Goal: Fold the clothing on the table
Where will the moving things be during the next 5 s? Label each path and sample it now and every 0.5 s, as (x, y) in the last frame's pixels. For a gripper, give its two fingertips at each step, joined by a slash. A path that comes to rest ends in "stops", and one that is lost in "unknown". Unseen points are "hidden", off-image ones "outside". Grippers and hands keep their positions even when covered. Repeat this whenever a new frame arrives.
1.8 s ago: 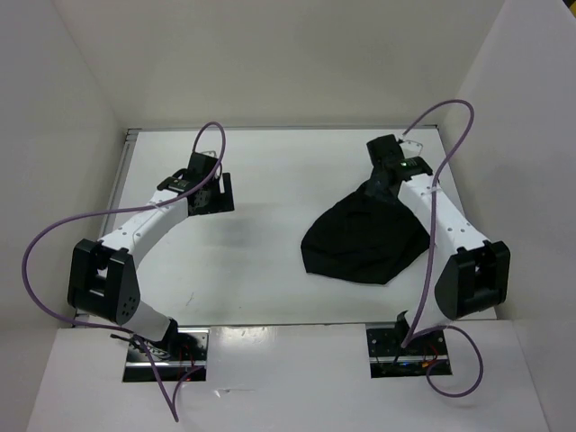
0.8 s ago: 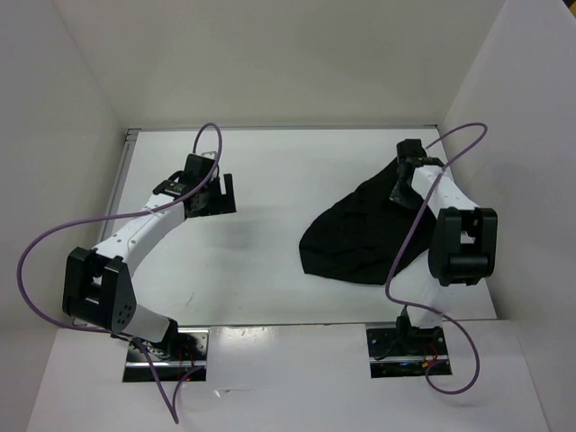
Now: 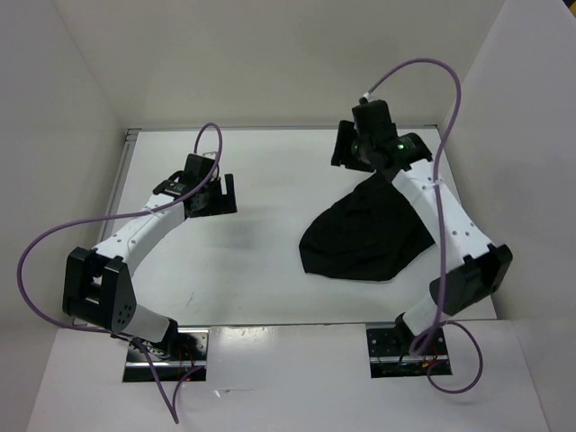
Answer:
black pleated skirt: (372, 228) (372, 228) (371, 229) (366, 222) (301, 170) (298, 192) (300, 221) (300, 238) (296, 241) (289, 238) (288, 238)
robot's left gripper: (210, 212)/(235, 208) (211, 213)/(236, 210) (211, 213)/(236, 210) (211, 214)/(236, 211) (209, 215)/(234, 212) (200, 216)/(226, 212) (232, 201)/(237, 200) (283, 194)/(283, 194) (265, 222)/(265, 222) (254, 250)/(254, 250) (259, 240)/(259, 240)
robot's right gripper: (335, 160)/(354, 164) (401, 195)/(416, 204) (401, 219)/(402, 219) (377, 177)/(377, 177) (321, 112)/(321, 112) (349, 183)/(357, 185) (361, 199)/(377, 204) (346, 230)/(351, 232) (342, 257)/(348, 259) (332, 192)/(348, 197) (332, 164)/(345, 167)

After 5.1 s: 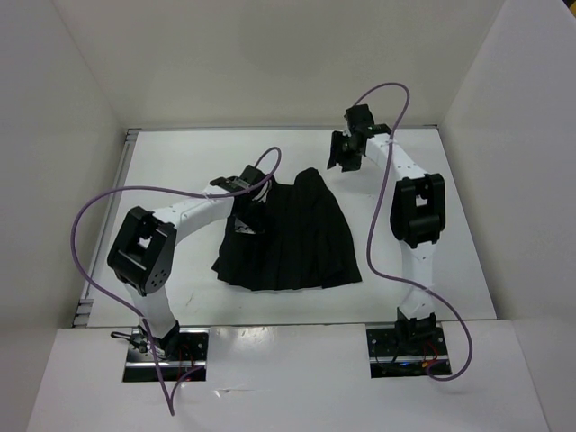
black pleated skirt: (288, 238) (288, 238) (290, 235) (317, 181) (284, 198) (293, 233) (312, 246) (292, 217) (283, 217) (288, 225) (293, 230)
robot's left gripper: (259, 239)/(259, 239) (258, 237)/(258, 237) (258, 237)/(258, 237) (239, 181)/(239, 181) (223, 196)/(223, 196) (218, 199)/(218, 199) (232, 200)/(232, 200) (231, 212)/(231, 212) (221, 212)/(221, 212) (265, 204)/(278, 205) (301, 234)/(314, 241)
robot's right gripper: (328, 168)/(341, 170) (313, 175)/(324, 176) (314, 175)/(314, 175) (331, 102)/(331, 102) (232, 193)/(232, 193) (311, 154)/(311, 154) (363, 207)/(363, 207) (289, 163)/(289, 163) (345, 173)/(345, 173) (361, 200)/(361, 200) (362, 196)/(362, 196)

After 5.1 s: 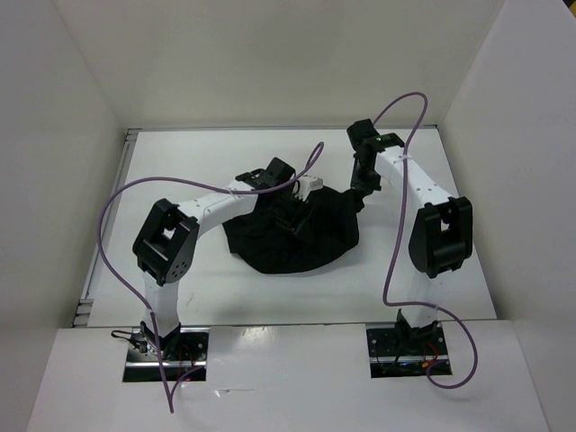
black pleated skirt: (293, 230) (295, 231) (293, 216) (302, 200) (314, 194) (314, 217) (299, 236) (298, 227) (303, 236) (298, 259) (300, 272)
robot's left gripper: (302, 235)/(314, 242) (306, 241)/(313, 246) (309, 213)/(309, 213) (269, 182)/(269, 182) (238, 165)/(238, 165) (217, 165)/(217, 165) (244, 173)/(244, 173) (244, 162)/(244, 162) (237, 187)/(237, 187) (232, 222)/(232, 222) (229, 237)/(238, 238)
robot's right gripper: (362, 195)/(362, 195) (365, 196)/(365, 196) (366, 195)/(366, 195) (375, 181)/(375, 181) (390, 169)/(390, 169) (410, 176)/(410, 176) (348, 175)/(348, 175) (354, 173)/(354, 173) (368, 183)/(368, 183) (353, 252)/(353, 252) (354, 261)/(362, 263)

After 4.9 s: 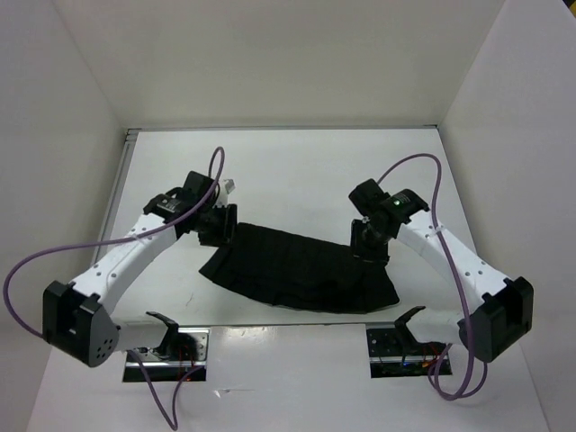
black pleated skirt: (300, 272) (301, 273) (300, 256) (299, 240) (298, 228) (300, 227) (301, 226) (304, 224) (308, 221) (311, 221) (316, 216)
robot's left gripper: (227, 245)/(240, 245) (255, 235)/(255, 235) (256, 240)/(256, 240) (255, 197)/(255, 197) (237, 207)/(237, 207) (231, 229)/(231, 229) (234, 239)/(234, 239) (235, 239)/(235, 239) (233, 239)/(233, 239) (232, 240)/(232, 240) (239, 240)/(239, 240)
robot's right gripper: (352, 267)/(365, 270) (341, 257)/(341, 257) (334, 265)/(334, 265) (326, 215)/(335, 218) (354, 188)/(365, 193) (355, 208)/(365, 212) (357, 215)/(357, 215) (365, 198)/(365, 198) (367, 193)/(367, 193) (368, 193)/(368, 193) (373, 185)/(373, 185)

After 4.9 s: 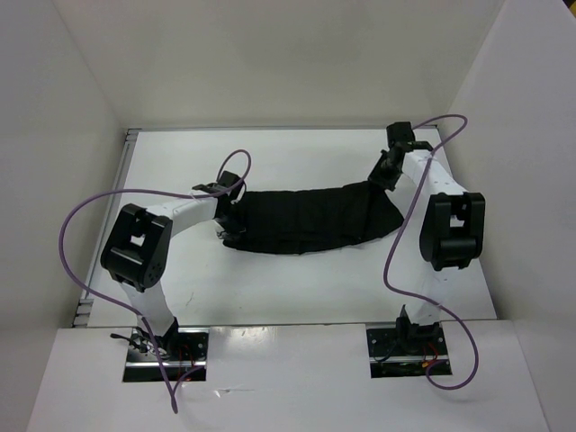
black pleated skirt: (314, 218) (324, 211) (322, 213) (319, 215) (314, 218) (292, 226) (290, 227) (290, 227) (290, 227) (292, 228) (300, 231)
robot's left gripper: (238, 241)/(238, 241) (240, 240)/(240, 240) (247, 233)/(247, 233) (305, 202)/(305, 202) (295, 226)/(295, 226) (257, 218)/(257, 218) (241, 188)/(262, 186) (206, 172)/(227, 168) (203, 188)/(220, 180) (215, 195)/(230, 187) (242, 219)/(251, 216)
robot's right gripper: (370, 189)/(370, 189) (383, 162)/(383, 162) (360, 159)/(376, 167) (367, 195)/(377, 199) (361, 214)/(368, 217) (325, 246)/(333, 247) (334, 203)/(354, 208) (362, 211)/(384, 219) (361, 218)/(382, 226) stops

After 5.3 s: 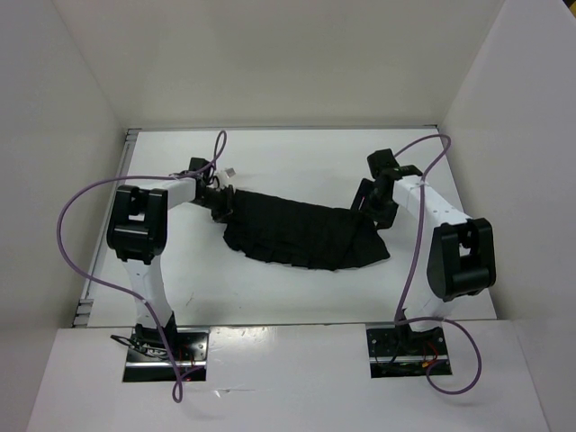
black pleated skirt: (304, 233) (294, 229) (289, 226) (299, 225) (299, 224) (318, 214) (324, 223) stops
robot's left gripper: (246, 224)/(246, 224) (239, 211)/(239, 211) (238, 208)/(238, 208) (267, 195)/(267, 195) (283, 193)/(283, 193) (300, 191)/(300, 191) (320, 200)/(320, 200) (329, 225)/(338, 224) (340, 206)/(353, 204) (325, 175)/(325, 175) (295, 195)/(295, 195)
robot's right gripper: (354, 219)/(375, 228) (314, 221)/(315, 221) (279, 237)/(279, 237) (273, 236)/(273, 236) (271, 230)/(271, 230) (349, 207)/(349, 207) (364, 242)/(364, 242) (356, 242)/(356, 242) (359, 234)/(359, 234) (368, 190)/(368, 190) (331, 198)/(331, 198)

